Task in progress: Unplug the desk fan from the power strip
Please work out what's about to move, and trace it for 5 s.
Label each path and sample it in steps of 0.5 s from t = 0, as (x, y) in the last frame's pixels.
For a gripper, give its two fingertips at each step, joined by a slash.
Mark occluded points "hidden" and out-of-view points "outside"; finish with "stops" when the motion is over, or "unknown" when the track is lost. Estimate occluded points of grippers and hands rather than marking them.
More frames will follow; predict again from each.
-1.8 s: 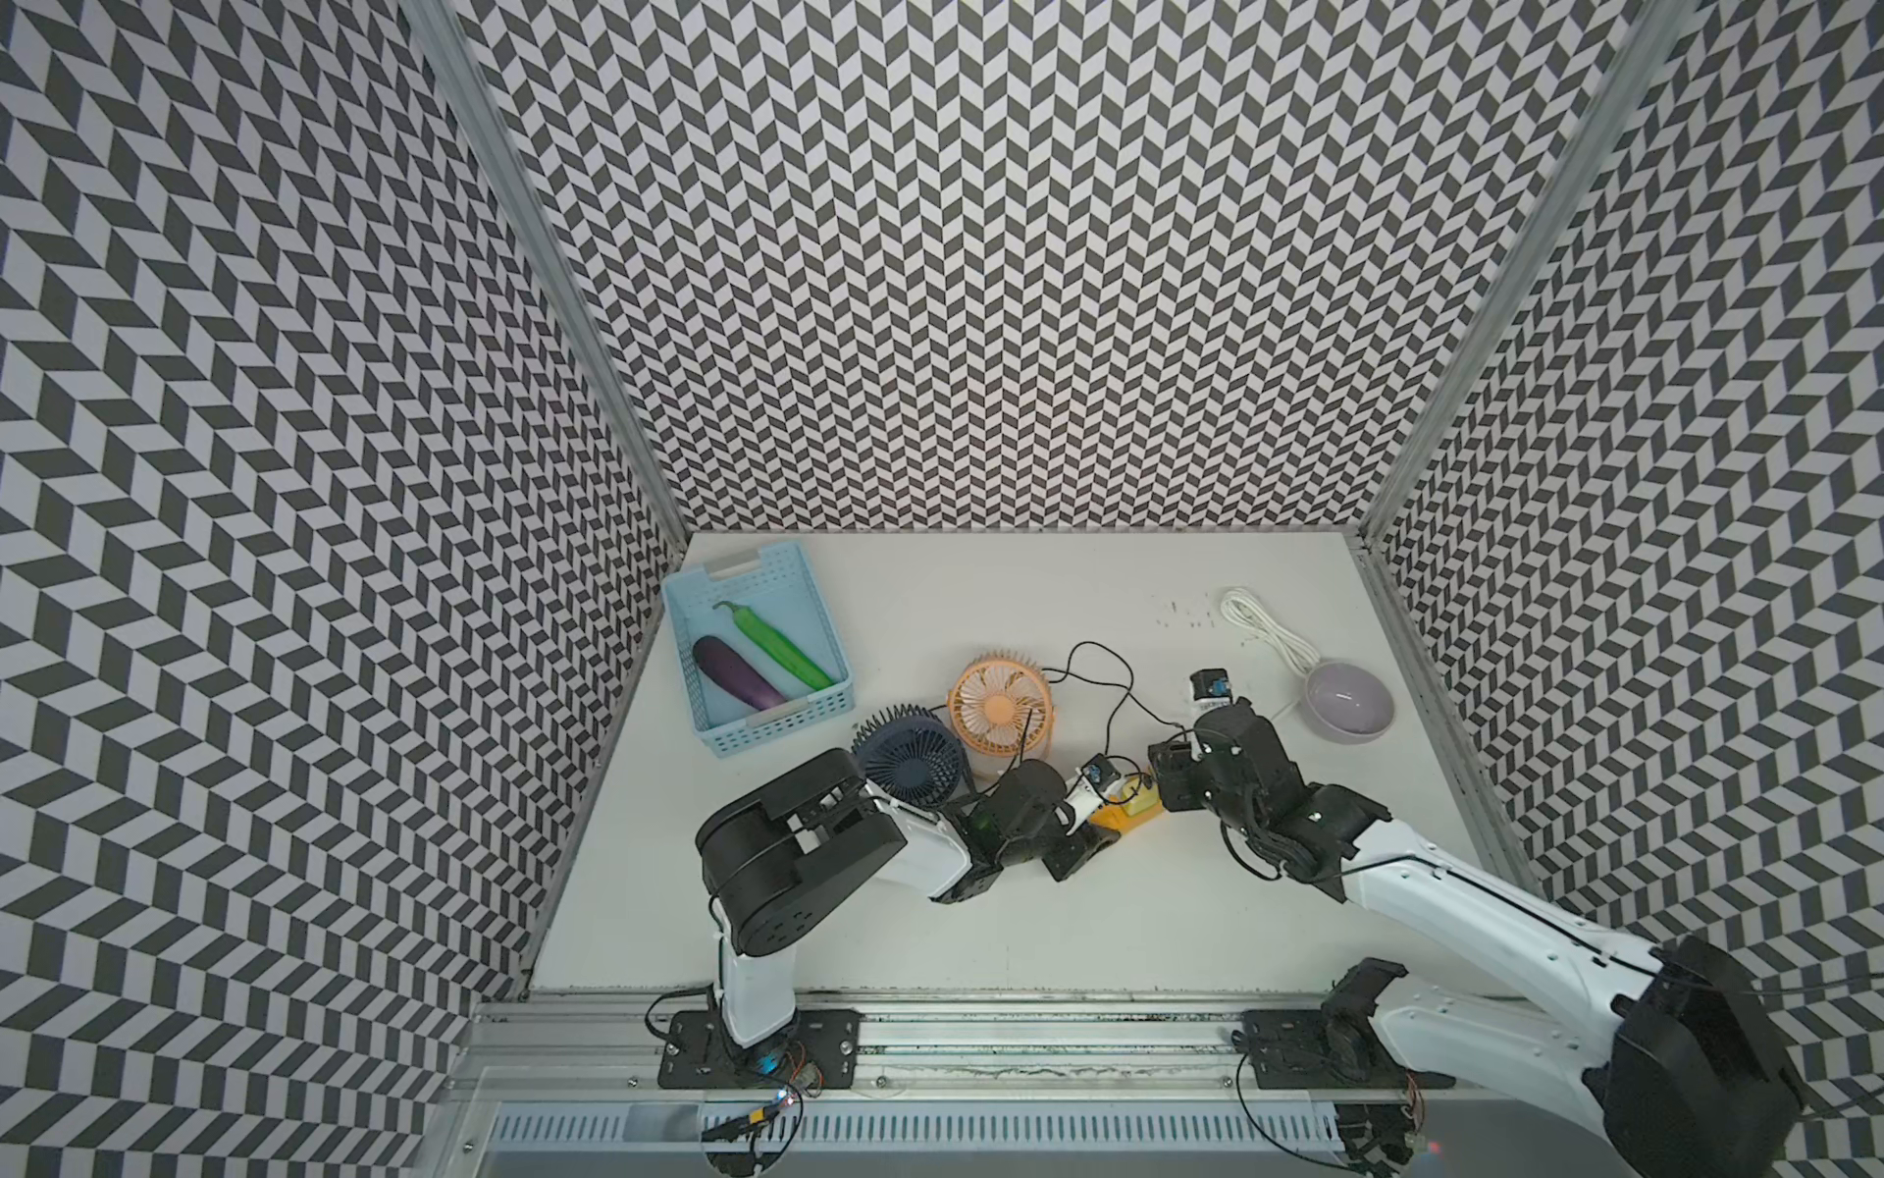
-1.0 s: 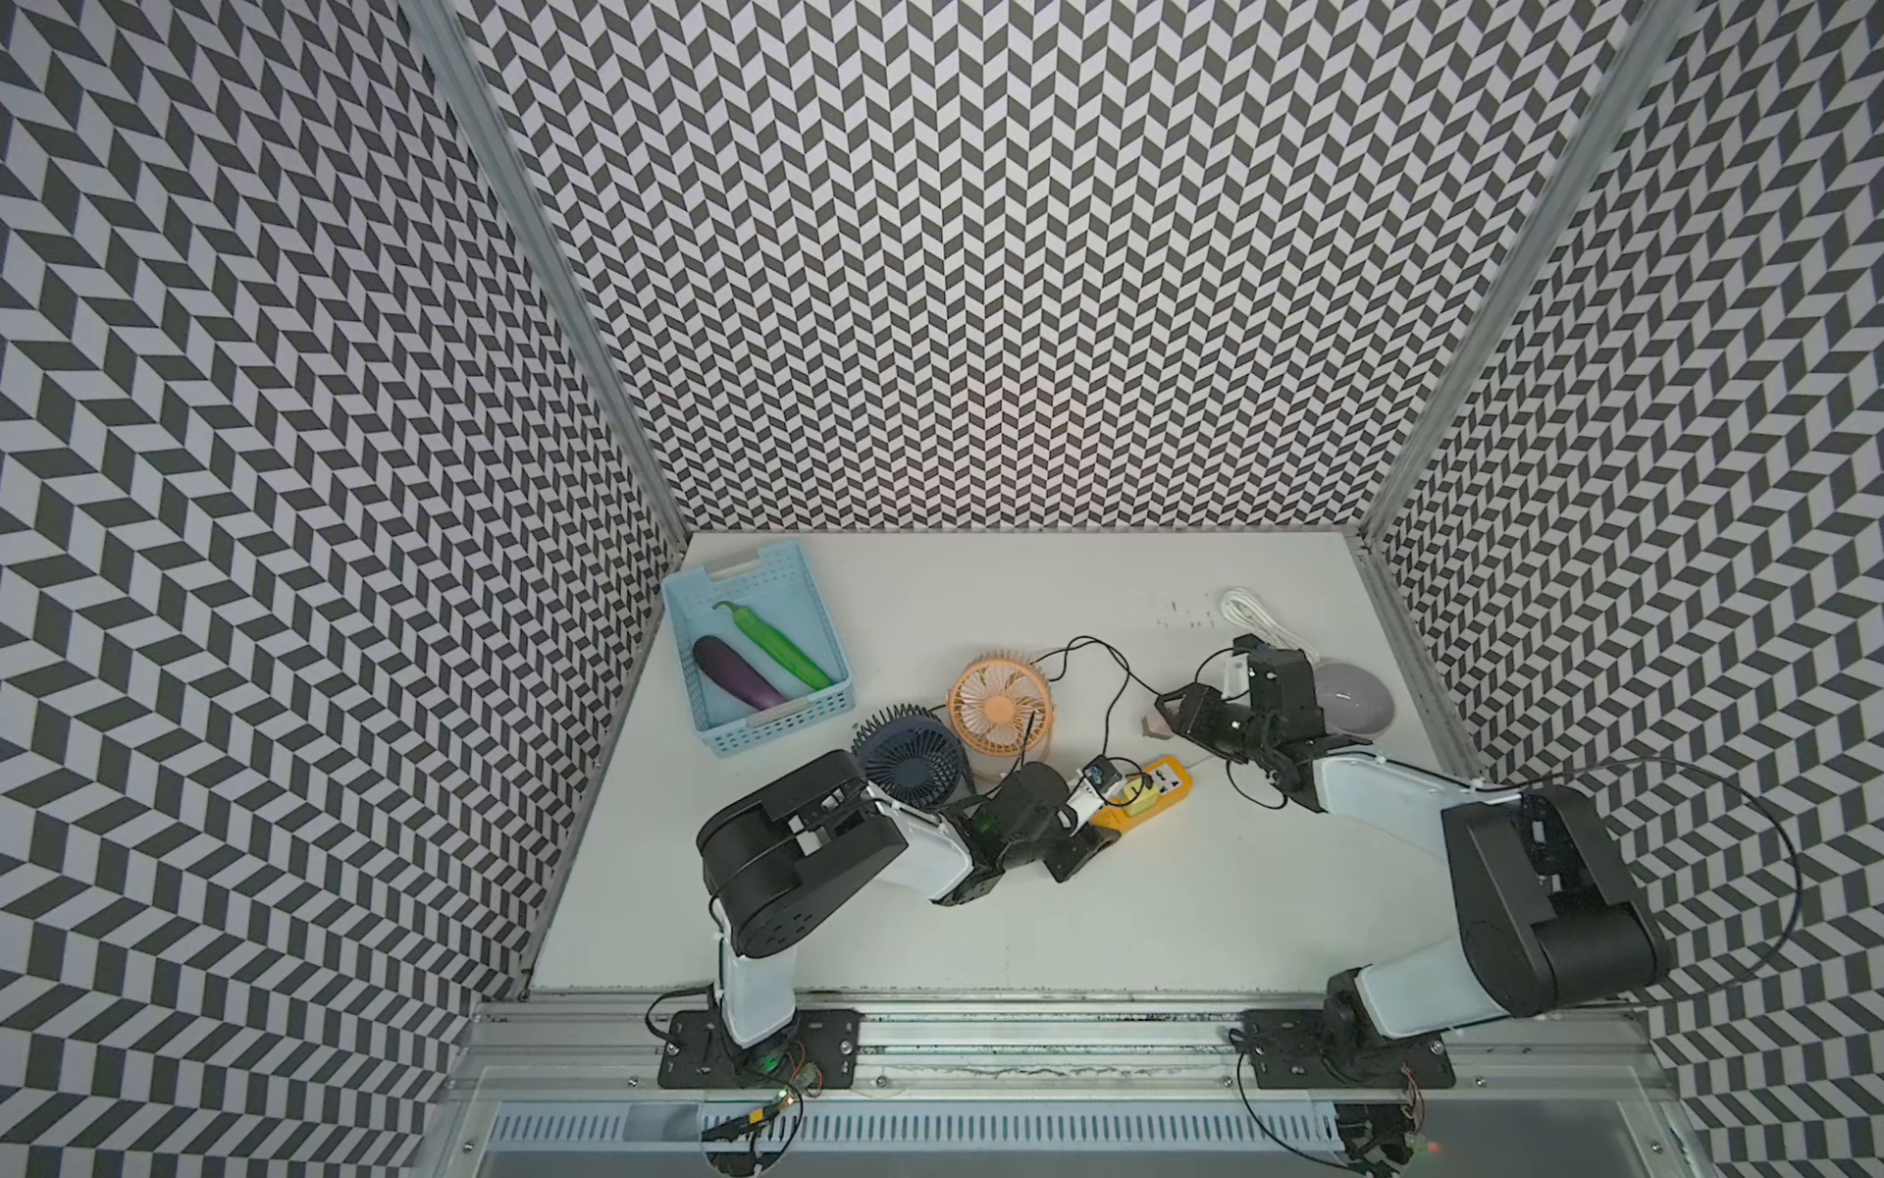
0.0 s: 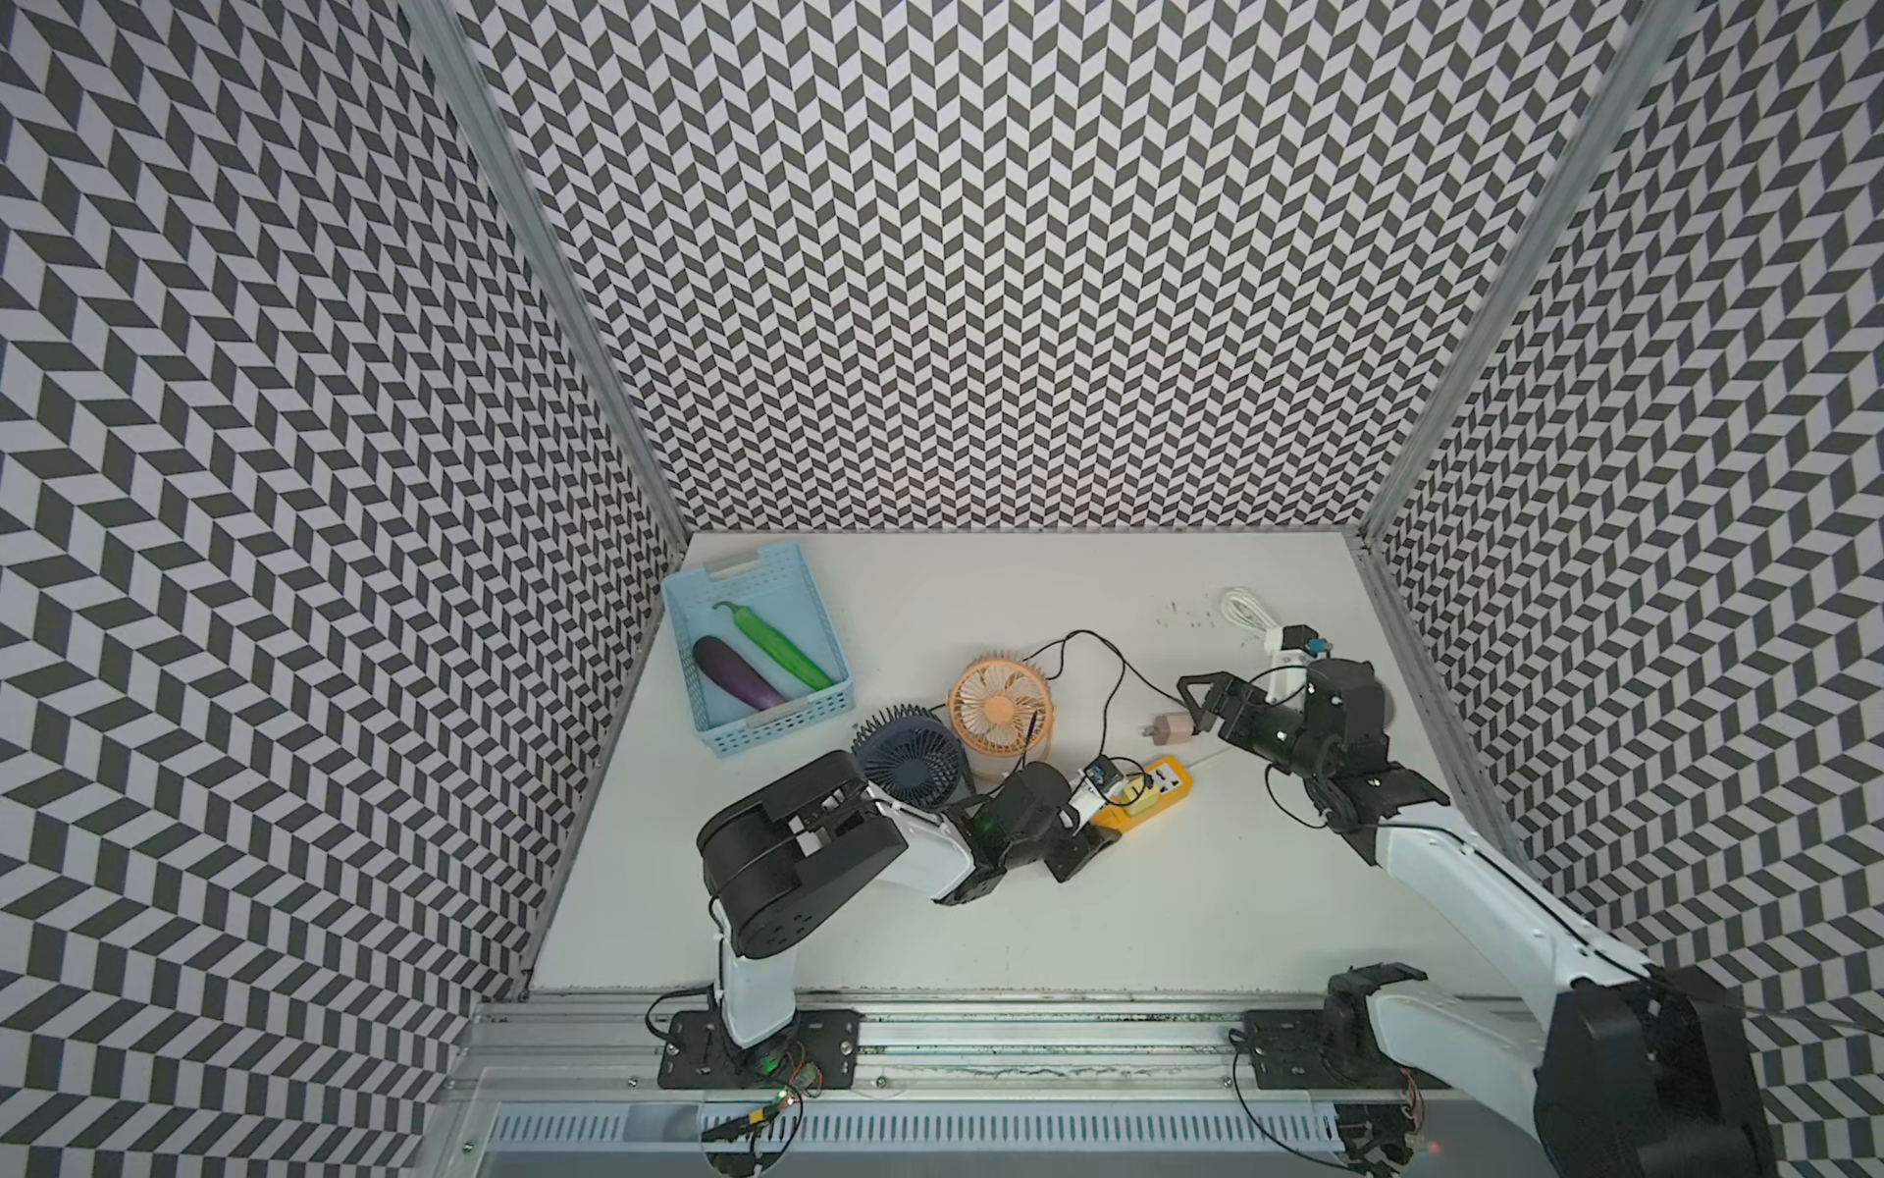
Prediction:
right gripper: (1201, 724)/(1183, 680) (1185, 779)/(1167, 734) (1169, 834)/(1151, 787) (1152, 838)/(1136, 796) (1134, 818)/(1138, 783) stops

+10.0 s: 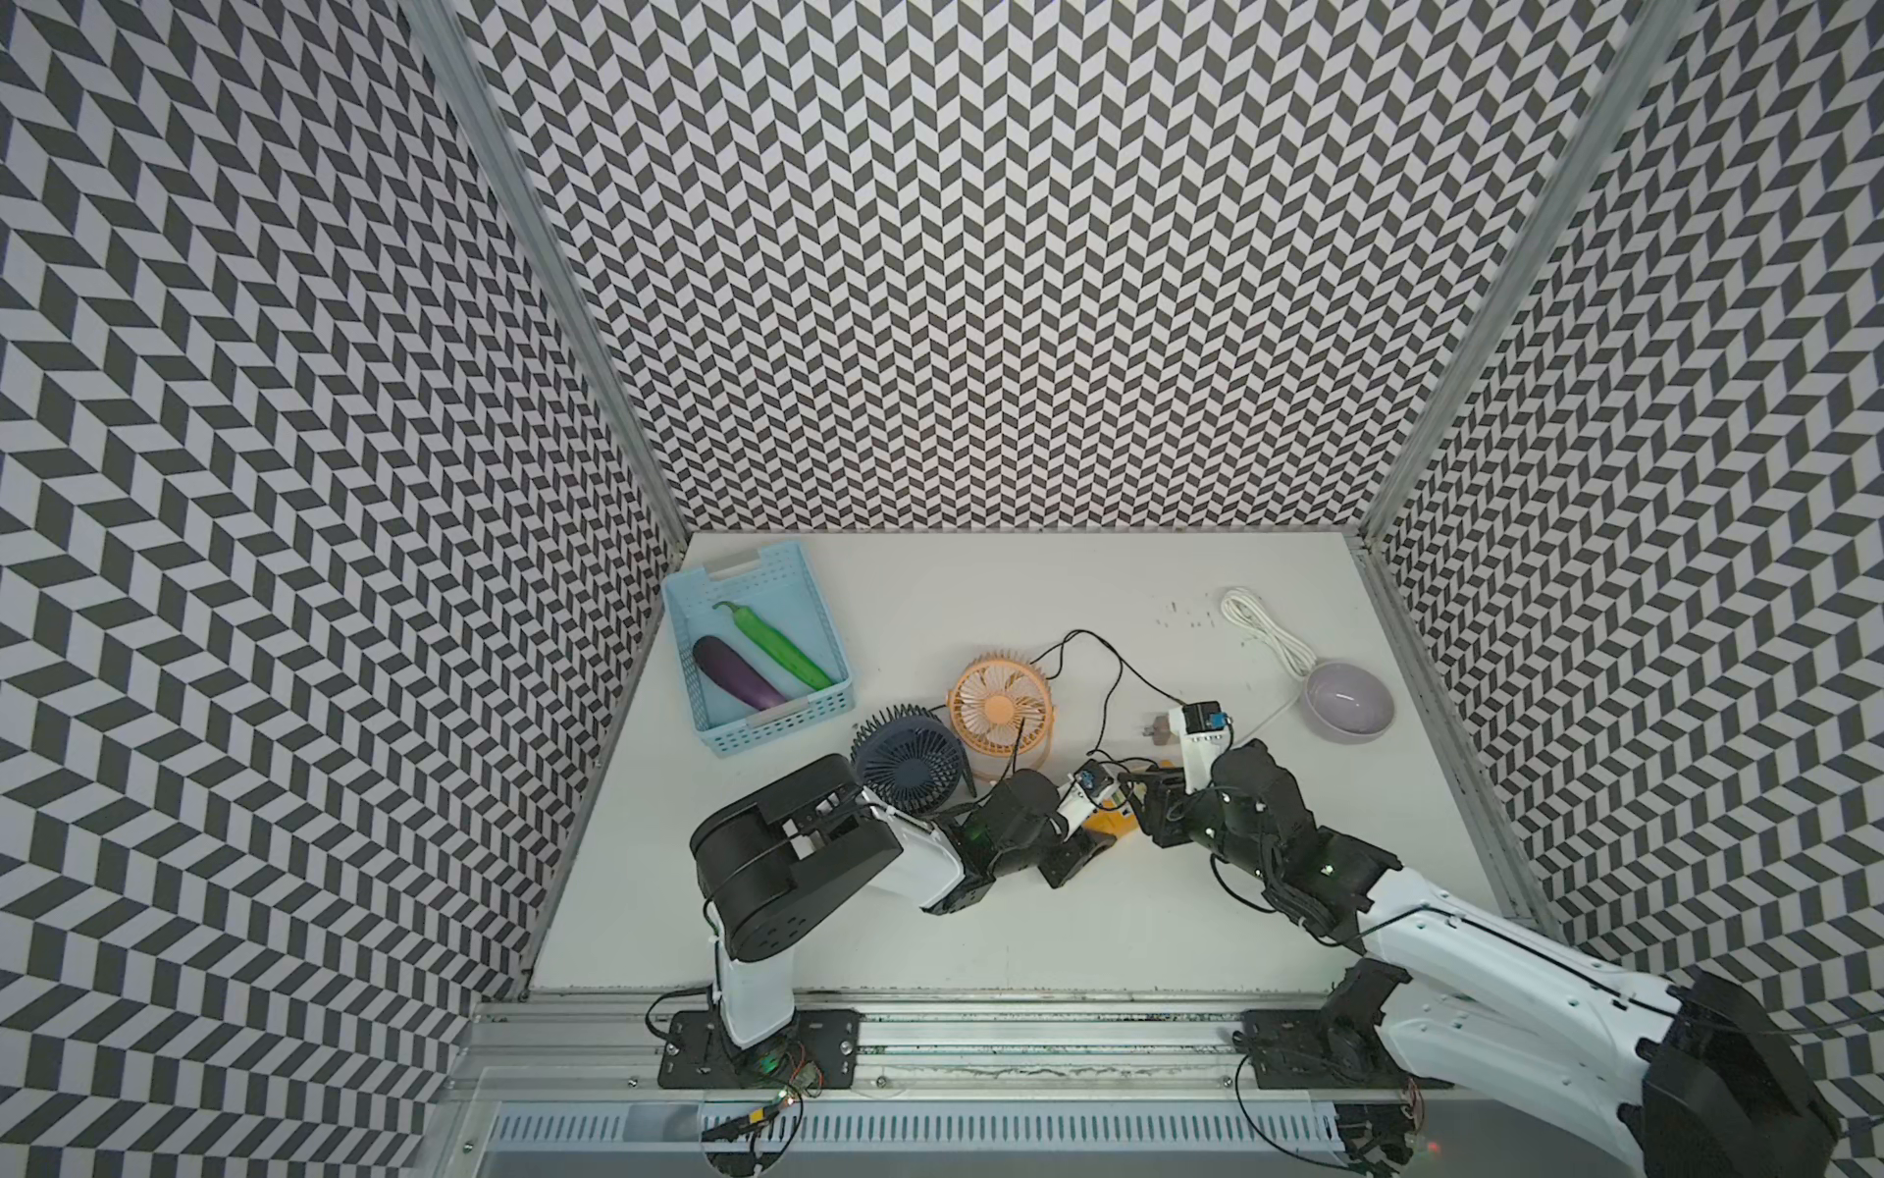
yellow plug adapter: (1133, 789) (1139, 760) (1122, 713) (1112, 737) (1105, 743) (1098, 732) stops
left gripper: (1083, 813)/(1113, 842) (1077, 816)/(1107, 845) (1077, 816)/(1107, 845) (1077, 816)/(1107, 845) (1077, 816)/(1107, 845) (1081, 817)/(1110, 846) (1096, 811)/(1126, 841) (1099, 758)/(1135, 788) (1065, 709)/(1113, 737) (886, 677)/(966, 694) (707, 645)/(819, 651)
right gripper: (1127, 798)/(1142, 777) (1133, 769)/(1136, 742) (1121, 720)/(1122, 693) (1114, 745)/(1109, 718) (1112, 750)/(1104, 722) (1112, 728)/(1110, 694) (1133, 702)/(1121, 664) (1133, 680)/(1120, 639) (1145, 661)/(1143, 623) (1204, 655)/(1263, 647) (1263, 648)/(1383, 671)

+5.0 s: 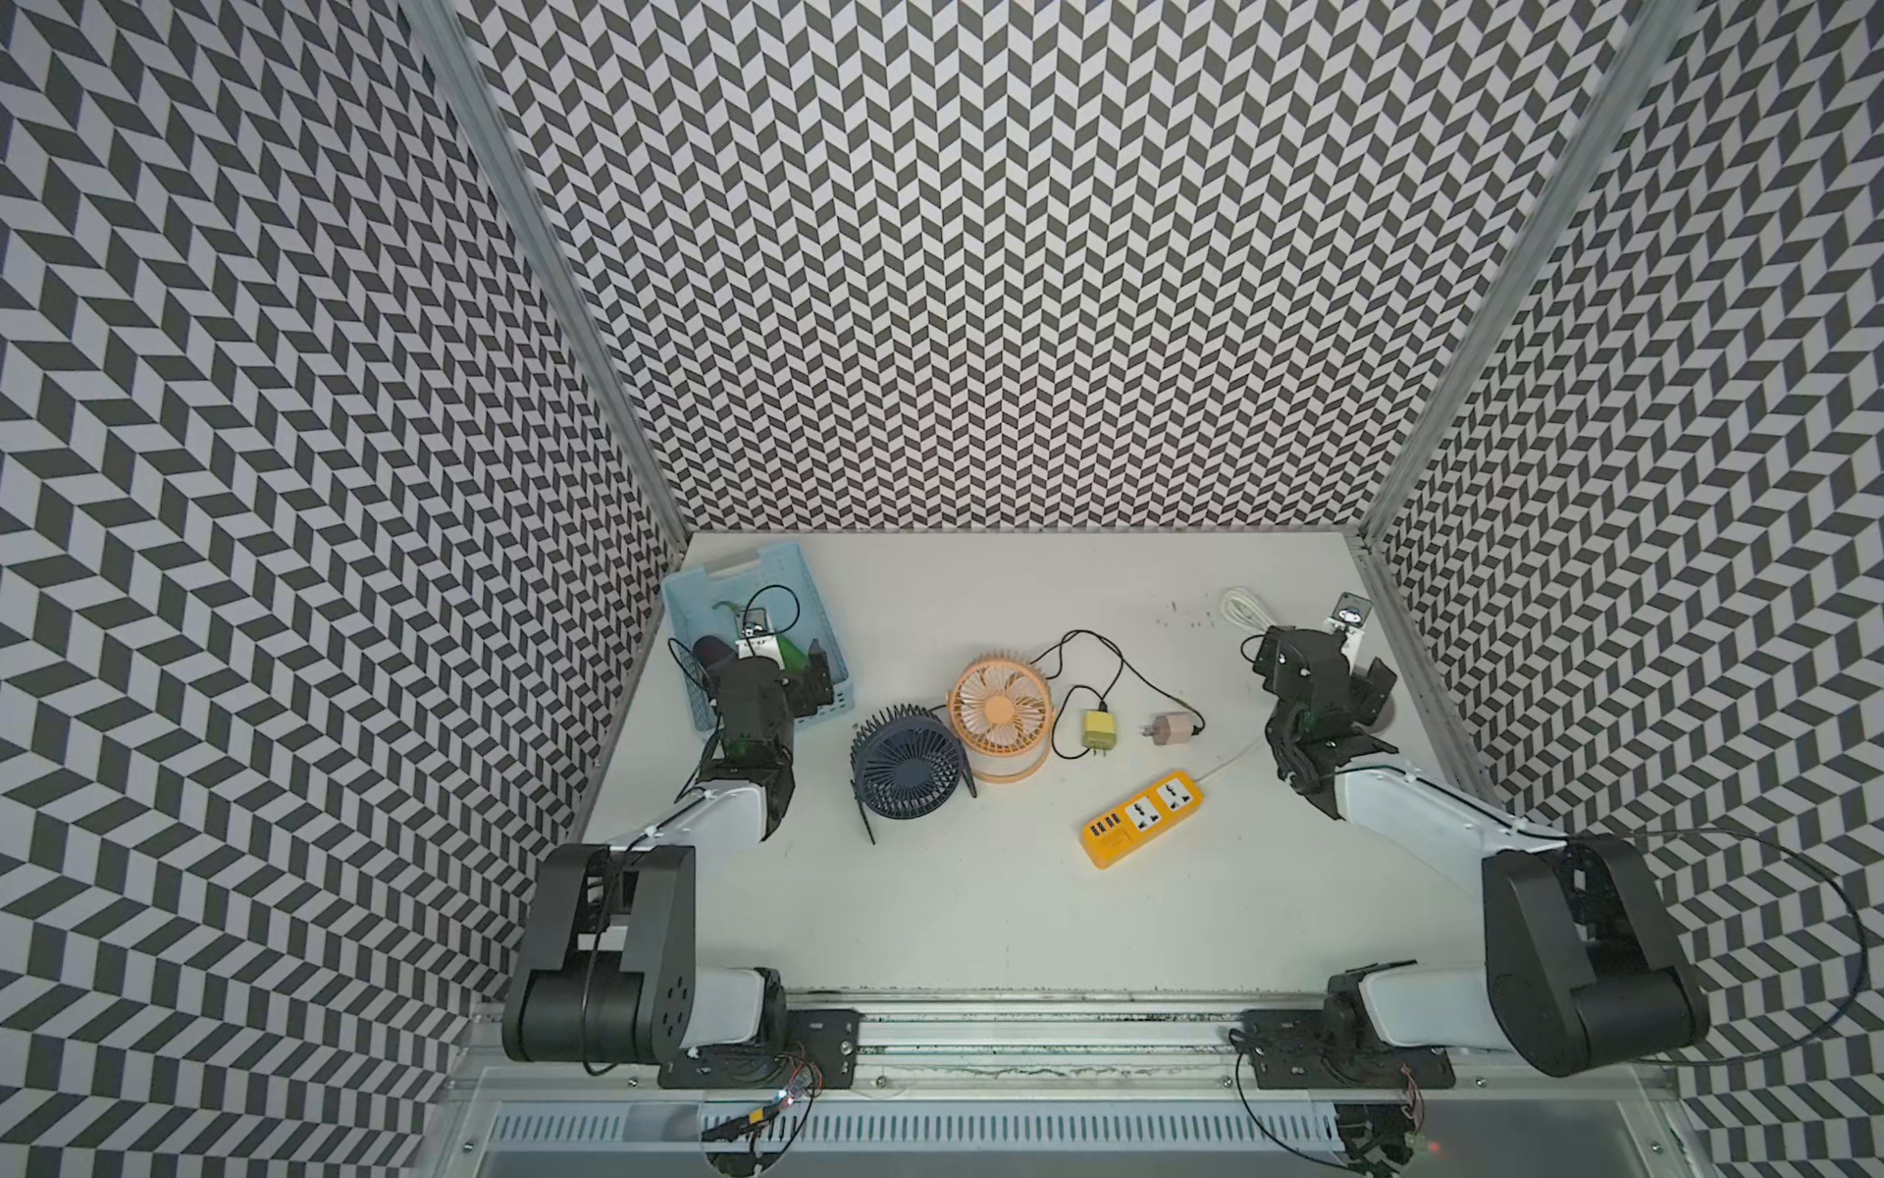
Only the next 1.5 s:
left gripper: (706, 645)/(818, 651) (739, 699)/(843, 689) (729, 700)/(834, 688) (724, 698)/(827, 683)

